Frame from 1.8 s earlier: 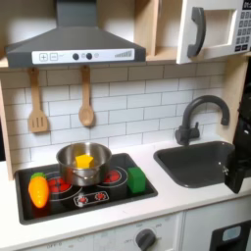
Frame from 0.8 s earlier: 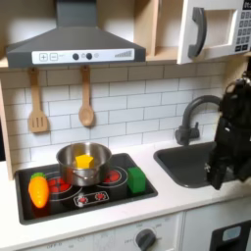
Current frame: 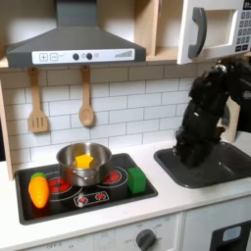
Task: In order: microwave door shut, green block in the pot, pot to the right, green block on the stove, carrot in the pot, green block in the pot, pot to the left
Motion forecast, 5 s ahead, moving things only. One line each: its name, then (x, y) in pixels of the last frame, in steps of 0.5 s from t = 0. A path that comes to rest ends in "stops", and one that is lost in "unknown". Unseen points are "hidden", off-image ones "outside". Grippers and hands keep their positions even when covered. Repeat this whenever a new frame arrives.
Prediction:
gripper: (192, 161) (166, 135) (143, 102) (128, 86) (122, 81) (111, 78) (102, 69) (98, 65) (97, 63) (97, 60) (94, 60)

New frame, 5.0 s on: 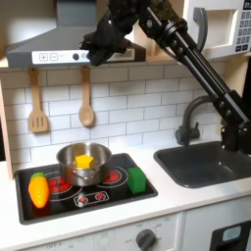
gripper: (94, 60) (92, 60) (93, 59) (92, 59) (95, 65) (104, 66) (117, 71) (135, 80) (159, 88) (184, 95) (206, 99)

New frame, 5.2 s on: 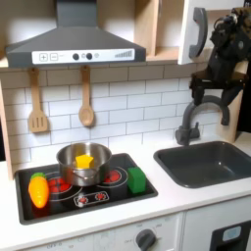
white microwave door: (216, 27) (216, 27) (216, 27) (215, 27) (212, 26) (209, 26) (207, 25) (206, 25) stops
gripper: (211, 99) (211, 98) (207, 91) (202, 87) (199, 85) (190, 80) (184, 77) (179, 75) (177, 73) (177, 78) (180, 87)

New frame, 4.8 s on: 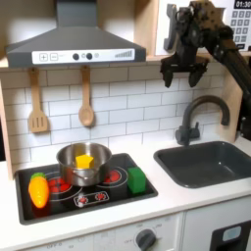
gripper: (179, 81) (176, 94) (165, 104) (162, 108) (161, 105) (155, 116) (148, 128) (147, 138) (145, 148) (143, 155) (141, 160)

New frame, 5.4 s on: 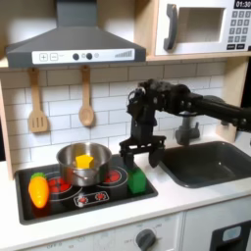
green block: (136, 180) (136, 180) (136, 180) (136, 180) (136, 180) (136, 180) (136, 180) (138, 178) (136, 165) (133, 154) (122, 147)
gripper: (140, 165) (139, 169) (138, 175) (138, 179) (136, 184) (137, 183) (137, 183) (137, 182) (135, 170) (130, 155) (117, 148)

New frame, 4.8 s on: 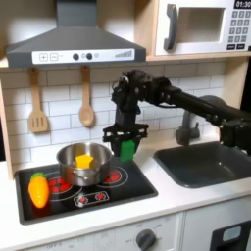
green block: (126, 149) (115, 144) (107, 141) (98, 141) (96, 147) (97, 158) (97, 158) (98, 158) (103, 159) (110, 159) (117, 159)
steel pot: (84, 164) (84, 164) (84, 164) (84, 164) (84, 164) (84, 164) (84, 164) (85, 164) (90, 165) (97, 165) (104, 165)
yellow block: (84, 162) (84, 162) (84, 162) (84, 162) (84, 162) (83, 162) (83, 163) (83, 163) (87, 163) (94, 164) (101, 164)
gripper: (123, 150) (111, 145) (104, 142) (95, 141) (91, 144) (91, 146) (92, 156) (92, 158) (97, 159) (108, 158) (114, 158)

